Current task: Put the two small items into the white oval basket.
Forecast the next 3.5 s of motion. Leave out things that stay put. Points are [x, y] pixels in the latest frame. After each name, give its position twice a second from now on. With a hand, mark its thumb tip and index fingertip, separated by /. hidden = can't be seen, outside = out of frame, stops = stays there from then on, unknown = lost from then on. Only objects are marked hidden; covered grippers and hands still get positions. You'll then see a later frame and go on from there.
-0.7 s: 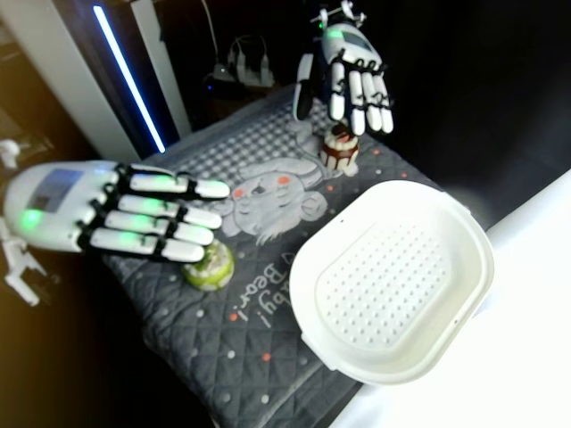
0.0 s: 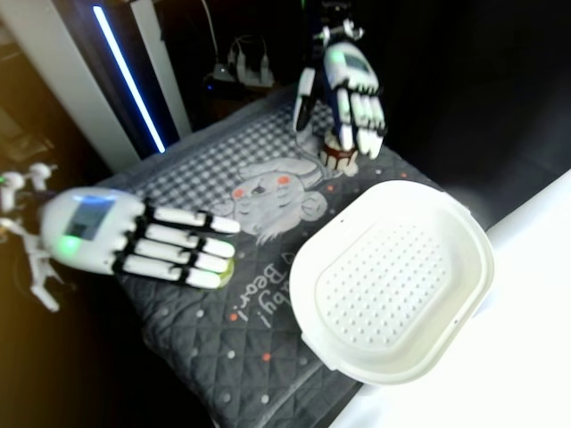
green toy cupcake: [209, 265] hidden hidden hidden hidden hidden hidden [346, 275]
brown and white toy cake: [340, 148] [337, 143] [335, 137] [346, 134] [386, 161] [393, 203] [399, 244] [406, 285]
left robot hand: [183, 223]/[239, 227] [183, 238]/[229, 244] [184, 252]/[219, 261] [213, 237]/[252, 241] [300, 226]/[346, 232] [284, 212]/[342, 215] [268, 197]/[338, 197] [252, 182]/[334, 180]
right robot hand: [297, 129]/[347, 149] [305, 140]/[343, 153] [313, 150]/[339, 157] [324, 155]/[353, 159] [360, 187]/[407, 188] [359, 162]/[430, 166] [358, 137]/[454, 144] [357, 112]/[477, 121]

